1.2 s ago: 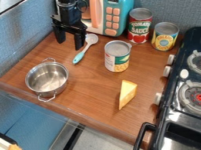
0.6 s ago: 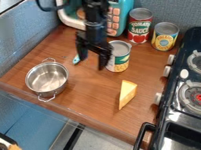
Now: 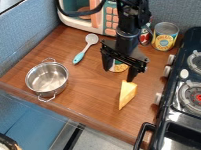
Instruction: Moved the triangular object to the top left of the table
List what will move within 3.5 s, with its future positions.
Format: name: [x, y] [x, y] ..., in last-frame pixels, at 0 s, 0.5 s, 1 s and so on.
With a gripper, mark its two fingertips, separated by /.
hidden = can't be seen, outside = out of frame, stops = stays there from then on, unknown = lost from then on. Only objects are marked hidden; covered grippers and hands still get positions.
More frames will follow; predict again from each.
yellow cheese wedge: [127, 93] [127, 93] [125, 93] [118, 77] [97, 55] [76, 37] [68, 43] [67, 44]
black robot gripper: [106, 71]/[129, 82] [109, 89]/[131, 100] [109, 98]/[126, 106] [105, 88]/[115, 93] [87, 66]/[94, 69] [67, 47]/[74, 49] [57, 52]/[63, 54] [55, 54]/[62, 56]

